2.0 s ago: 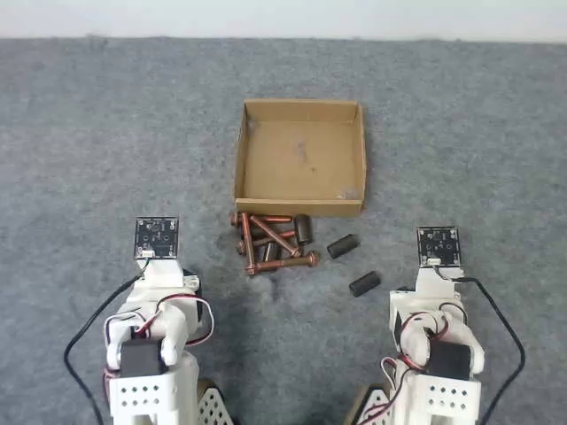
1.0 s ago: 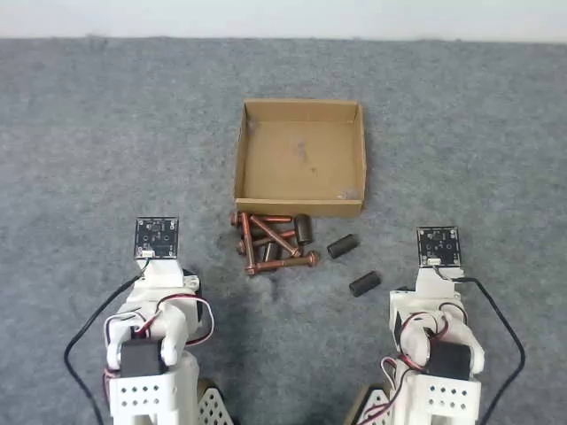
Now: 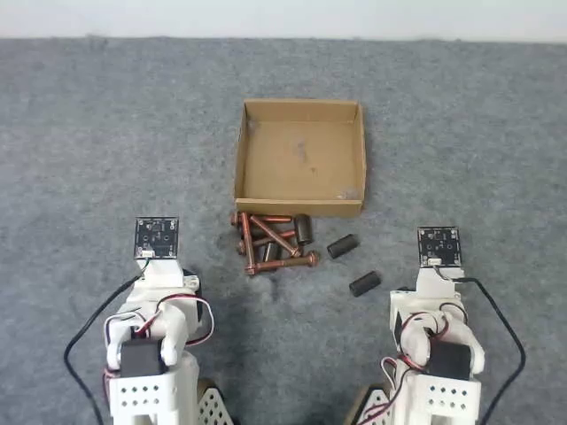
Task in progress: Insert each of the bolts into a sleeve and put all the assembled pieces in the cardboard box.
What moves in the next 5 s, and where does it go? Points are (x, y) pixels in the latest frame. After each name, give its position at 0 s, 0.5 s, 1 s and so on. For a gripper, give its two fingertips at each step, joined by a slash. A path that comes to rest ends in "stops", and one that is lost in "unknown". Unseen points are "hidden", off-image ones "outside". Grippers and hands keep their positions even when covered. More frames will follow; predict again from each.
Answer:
left gripper: (175, 273)/(183, 273) (175, 273)/(183, 273) (175, 273)/(183, 273) (175, 273)/(183, 273) (175, 273)/(183, 273) (175, 273)/(183, 273) (175, 273)/(183, 273) (175, 273)/(183, 273) (175, 267)/(182, 267) (171, 248)/(177, 248) (166, 229)/(172, 229)
right gripper: (404, 290)/(411, 290) (403, 264)/(411, 264) (384, 259)/(395, 259) (375, 269)/(391, 267) (368, 274)/(389, 271) (362, 275)/(386, 272) (360, 282)/(383, 279) stops

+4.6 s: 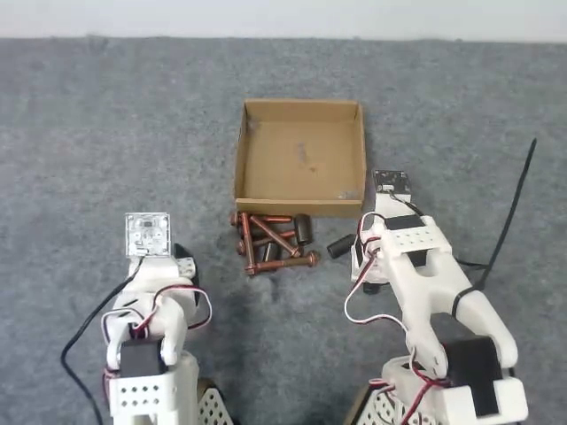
left gripper: (170, 244)/(176, 244) (165, 225)/(171, 225) (154, 213)/(159, 213) (180, 201)/(185, 201) (210, 207)/(218, 207) (229, 241)/(244, 243) (237, 247)/(258, 249) (237, 244)/(263, 244) (243, 244)/(257, 244) (204, 233)/(214, 233) (173, 237)/(181, 231)

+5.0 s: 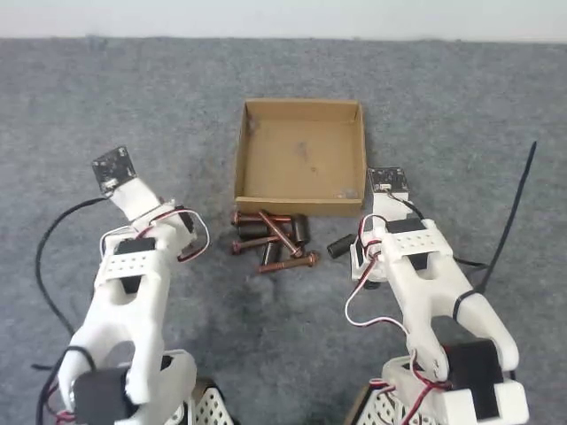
copper bolt: hidden hidden (168, 241) hidden hidden hidden hidden hidden hidden (185, 197) (187, 203)
left gripper: (173, 237)/(181, 231) (166, 240)/(175, 237) (162, 237)/(179, 247) (162, 238)/(183, 249) (164, 242)/(189, 250) (169, 237)/(194, 245) (175, 226)/(199, 236) (176, 210)/(197, 222) (176, 193)/(194, 207) (178, 184)/(193, 199) (181, 189)/(196, 200)

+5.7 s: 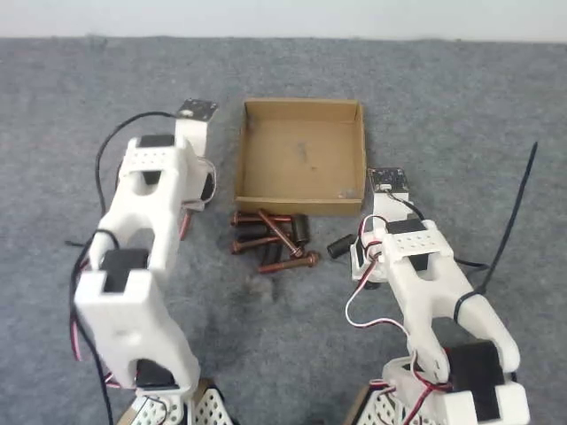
copper bolt: (190, 211) (190, 227) (191, 243) (191, 243) (191, 243) (191, 243) (191, 243) (191, 243) (191, 243) (198, 200) (221, 146)
black sleeve: (371, 275) hidden hidden hidden (352, 149) (340, 171) (328, 187) (318, 189) (313, 200) (305, 219) (296, 225)
left gripper: (185, 197)/(201, 201) (186, 215)/(199, 217) (186, 234)/(197, 234) (186, 234)/(197, 234) (186, 234)/(197, 234) (186, 234)/(197, 234) (186, 234)/(197, 234) (186, 234)/(197, 234) (186, 234)/(197, 234) (192, 190)/(203, 190) (214, 135)/(226, 136)
right gripper: (362, 274)/(380, 273) (371, 262)/(388, 262) (380, 250)/(397, 251) (367, 195)/(384, 195) (343, 151)/(361, 151) (330, 172)/(349, 170) (318, 187)/(337, 183) (308, 189)/(328, 185) (303, 201)/(322, 195) (296, 220)/(315, 214) (287, 226)/(306, 219)

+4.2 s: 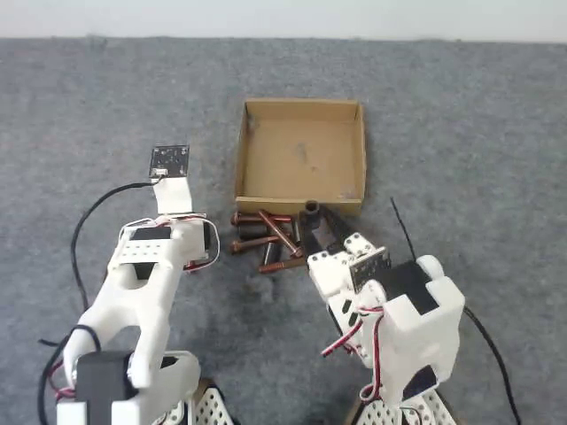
copper bolt: (191, 243) (203, 172) (233, 129) (230, 136) (235, 159) (250, 176) (259, 188) (249, 186) (227, 192) (207, 223) (205, 247)
black sleeve: (312, 213) (300, 223) (293, 226) (284, 229) (272, 233) (272, 233) hidden hidden (265, 246) (267, 244) (269, 243)
left gripper: (186, 234)/(197, 234) (197, 160)/(207, 160) (225, 119)/(238, 120) (222, 127)/(235, 128) (228, 155)/(242, 154) (246, 170)/(260, 170) (254, 182)/(267, 183) (243, 180)/(257, 180) (221, 187)/(234, 186) (201, 217)/(212, 216) (199, 235)/(210, 234)
right gripper: (302, 214)/(321, 208) (291, 224)/(311, 218) (284, 228)/(303, 220) (275, 232)/(294, 224) (264, 236)/(282, 227) (264, 236)/(282, 227) (265, 237)/(282, 227) (261, 245)/(278, 235) (259, 251)/(275, 240) (261, 250)/(277, 238) (262, 248)/(279, 236)

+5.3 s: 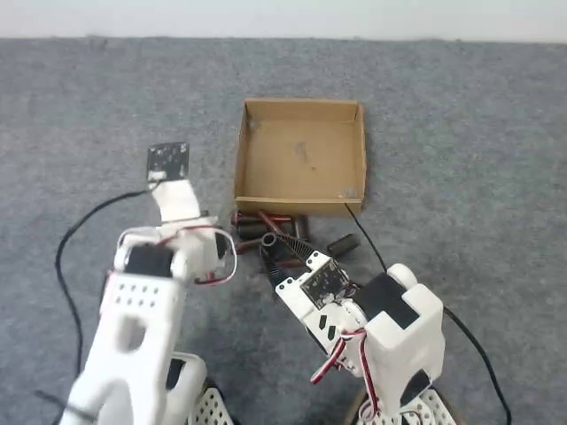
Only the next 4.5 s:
copper bolt: hidden (207, 238) (208, 236) (208, 233) (208, 231) (208, 228) (207, 226) hidden hidden (245, 182)
left gripper: (199, 229)/(210, 228) (201, 228)/(213, 227) (202, 226)/(221, 224) (202, 224)/(229, 221) (203, 221)/(237, 218) (201, 216)/(224, 213) (201, 208)/(213, 206) (202, 188)/(214, 186) (215, 181)/(228, 180) (230, 177)/(245, 177)

